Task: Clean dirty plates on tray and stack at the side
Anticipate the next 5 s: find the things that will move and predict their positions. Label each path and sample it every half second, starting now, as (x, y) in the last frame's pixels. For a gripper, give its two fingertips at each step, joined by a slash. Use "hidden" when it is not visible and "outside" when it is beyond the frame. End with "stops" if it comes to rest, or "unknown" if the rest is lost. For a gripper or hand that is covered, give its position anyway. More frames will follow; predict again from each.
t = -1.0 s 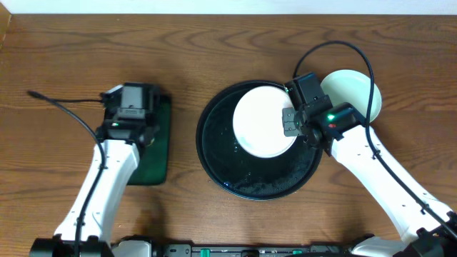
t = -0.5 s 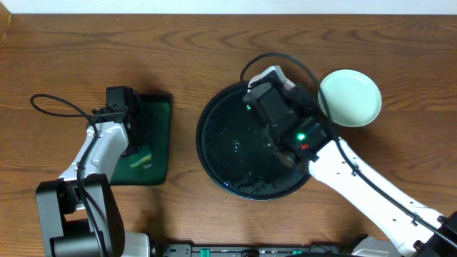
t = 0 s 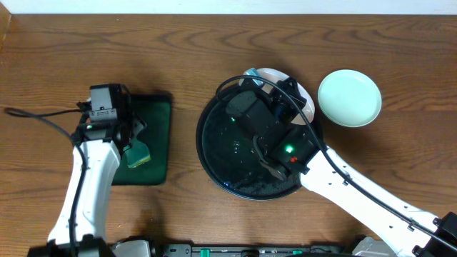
white plate: (279, 99) (298, 94) (360, 88) (352, 95) stops
robot's left gripper: (110, 137)/(131, 121) (108, 137)/(131, 118) (108, 137)/(131, 118) (108, 137)/(131, 118) (108, 137)/(131, 118) (108, 137)/(131, 118) (108, 137)/(131, 118) (108, 137)/(131, 118) (108, 137)/(131, 118) (108, 137)/(131, 118) (108, 144)/(136, 130)
robot's right gripper: (293, 80)/(293, 80) (339, 84)/(339, 84) (391, 96)/(393, 97) (371, 103)/(383, 110) (324, 146)/(359, 151) (335, 169)/(373, 173) (331, 153)/(368, 151) (336, 146)/(373, 147) stops

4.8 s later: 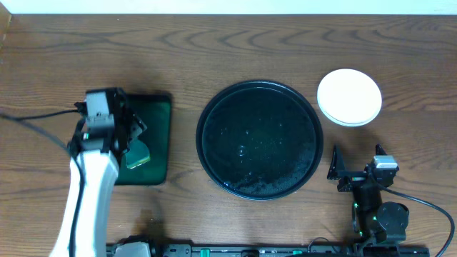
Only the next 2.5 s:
robot's left gripper: (106, 138)/(131, 121) (115, 160)/(144, 151) (119, 153)/(148, 147) (124, 148)/(154, 145) stops

